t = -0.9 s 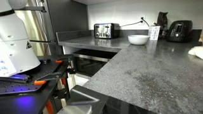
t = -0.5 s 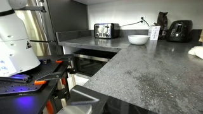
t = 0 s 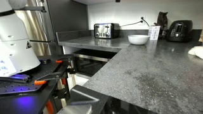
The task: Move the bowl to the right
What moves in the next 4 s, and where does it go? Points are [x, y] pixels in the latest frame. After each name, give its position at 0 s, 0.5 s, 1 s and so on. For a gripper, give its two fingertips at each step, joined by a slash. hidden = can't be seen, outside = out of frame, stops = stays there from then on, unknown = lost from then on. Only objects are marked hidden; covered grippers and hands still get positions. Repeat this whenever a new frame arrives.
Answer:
gripper: [118, 2]/outside [135, 19]/[130, 16] [142, 34]/[137, 30] [139, 40]/[135, 35] [137, 41]/[135, 39] [137, 40]/[137, 39] [142, 38]/[141, 38] [145, 38]/[144, 38] [139, 42]/[138, 42]

